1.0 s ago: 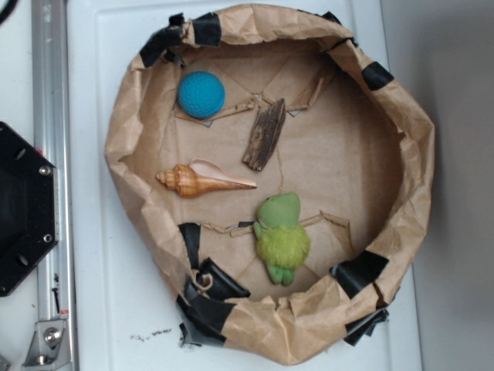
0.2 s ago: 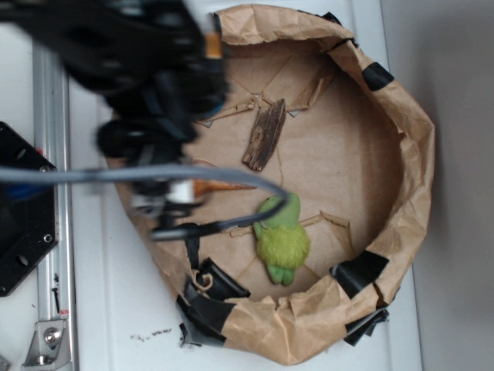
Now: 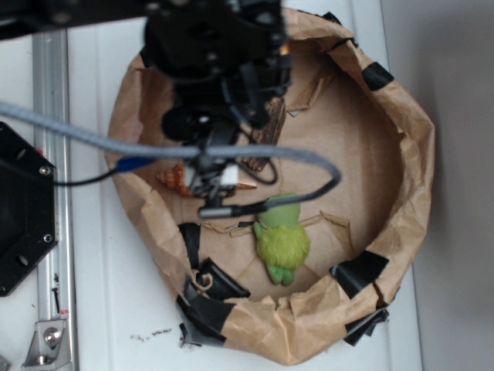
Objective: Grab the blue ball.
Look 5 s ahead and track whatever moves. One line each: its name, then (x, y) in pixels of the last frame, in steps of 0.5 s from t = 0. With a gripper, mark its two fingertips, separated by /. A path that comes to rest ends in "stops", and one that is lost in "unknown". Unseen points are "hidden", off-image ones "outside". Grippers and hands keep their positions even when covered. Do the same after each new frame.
blue ball: hidden hidden hidden hidden (219, 100) (223, 89) (226, 78) stops
orange spiral seashell: (202, 179) (202, 169) (201, 159) (202, 159) (205, 165) stops
robot's right gripper: (208, 52)/(217, 138) (229, 79)/(215, 150) (232, 39)/(208, 100) (219, 25)/(196, 88) (204, 20)/(179, 89) (219, 22)/(196, 86) (214, 27)/(200, 71) (210, 37)/(203, 60) (208, 39)/(201, 62) (205, 12)/(190, 72) (223, 8)/(206, 75)

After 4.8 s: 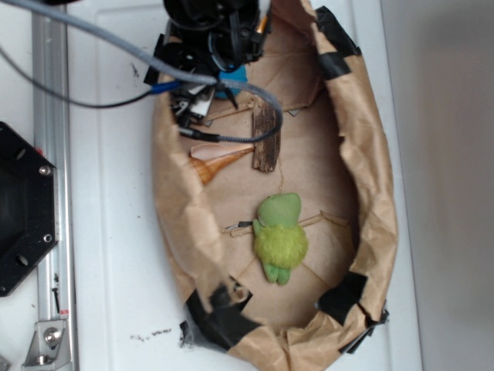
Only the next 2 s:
blue ball: (225, 77) hidden hidden hidden (221, 111)
robot's right gripper: (216, 3)/(199, 73) (235, 19)/(218, 82) (237, 32)/(220, 92) (229, 42)/(217, 84) (243, 80)/(242, 125)

